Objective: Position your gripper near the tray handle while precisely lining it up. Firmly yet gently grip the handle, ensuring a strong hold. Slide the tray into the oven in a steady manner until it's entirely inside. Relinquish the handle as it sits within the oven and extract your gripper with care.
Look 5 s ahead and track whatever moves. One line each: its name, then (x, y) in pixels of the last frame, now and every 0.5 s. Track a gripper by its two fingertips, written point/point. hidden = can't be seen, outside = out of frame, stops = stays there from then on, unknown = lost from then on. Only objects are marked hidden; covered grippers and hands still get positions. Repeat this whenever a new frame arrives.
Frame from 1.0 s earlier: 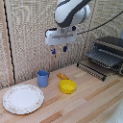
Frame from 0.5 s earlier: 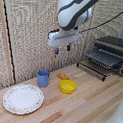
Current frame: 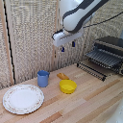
ridged metal oven tray: (105, 57) (105, 57) (105, 57) (105, 57) (105, 57) (105, 57) (105, 57) (105, 57) (105, 57) (106, 57) (107, 56)
gripper: (73, 47)/(63, 51) (78, 45)/(69, 50) (82, 46)/(74, 53) (86, 47)/(80, 56) (90, 51)/(85, 60) (92, 51)/(88, 60) (94, 52)/(90, 61) (98, 53)/(94, 61) (101, 57)/(97, 64) (99, 59)/(98, 62) (100, 59)/(99, 61)

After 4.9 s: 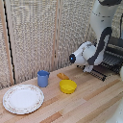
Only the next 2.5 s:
ridged metal oven tray: (106, 56) (110, 54) (111, 54) (113, 53) (115, 52) (117, 51)
gripper: (100, 59)/(99, 61) (102, 56)/(101, 58) (102, 56)/(101, 59) (105, 56)/(104, 58) (108, 55)/(107, 58) (111, 55)/(109, 57)

